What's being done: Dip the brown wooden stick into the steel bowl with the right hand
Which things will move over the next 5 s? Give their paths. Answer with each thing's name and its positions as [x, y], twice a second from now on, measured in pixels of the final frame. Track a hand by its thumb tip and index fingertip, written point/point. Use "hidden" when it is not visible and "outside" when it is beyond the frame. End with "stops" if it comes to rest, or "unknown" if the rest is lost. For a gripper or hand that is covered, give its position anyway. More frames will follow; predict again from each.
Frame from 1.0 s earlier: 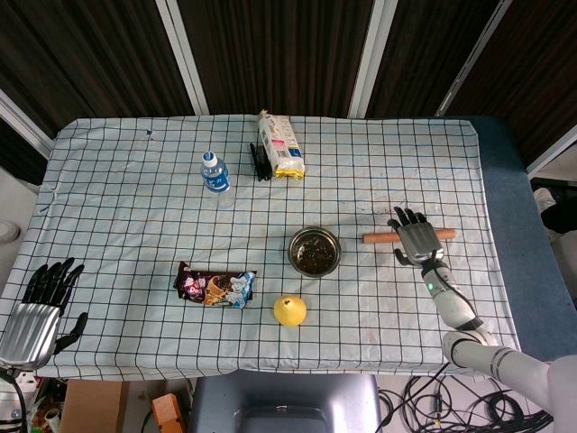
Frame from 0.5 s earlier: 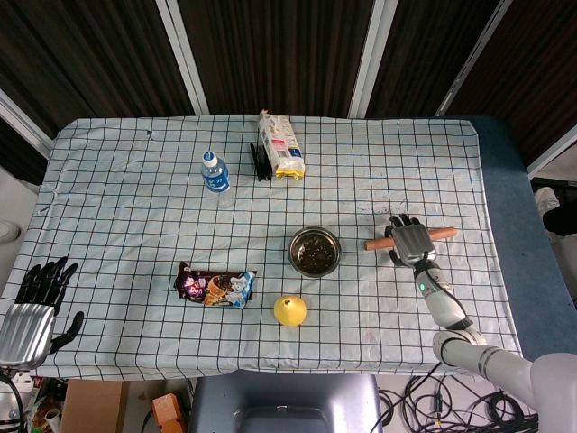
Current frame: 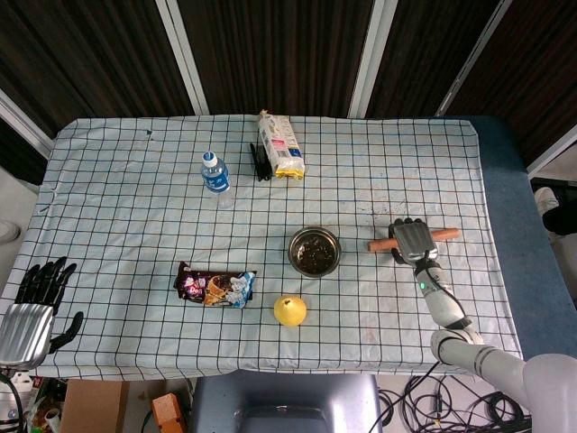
brown wooden stick: [414, 240] [404, 232] [409, 223] [418, 223] [422, 227] [429, 244] [426, 251] [426, 255] [421, 249] [366, 226] [296, 239]
right robot hand: [393, 248]/[390, 235] [389, 233]/[390, 222] [405, 215]/[410, 208] [421, 213]/[413, 210] [426, 220]/[416, 215] [437, 222]/[422, 214] [434, 227]/[415, 218] [425, 243]/[418, 250] [425, 246]/[414, 252] [353, 231]/[355, 233] [279, 248]/[282, 245]

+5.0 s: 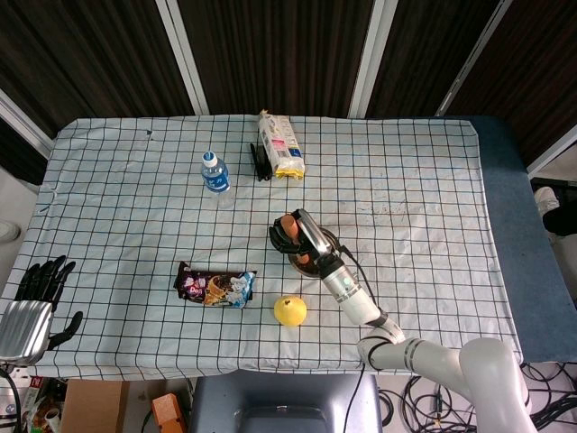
brown wooden stick: [296, 239] [303, 241] [308, 240] [311, 236] [313, 237] [332, 231] [375, 221] [419, 245] [434, 253] [431, 253] [426, 254]
right robot hand: [279, 248]/[282, 245] [287, 248]/[289, 246] [294, 247]/[297, 244] [297, 242]/[300, 239] [299, 243]/[302, 240] [315, 239]/[316, 236] [351, 236]/[349, 230] [391, 260]/[389, 255] [406, 270]/[402, 248] [403, 270]/[397, 224] [401, 274]/[398, 228]

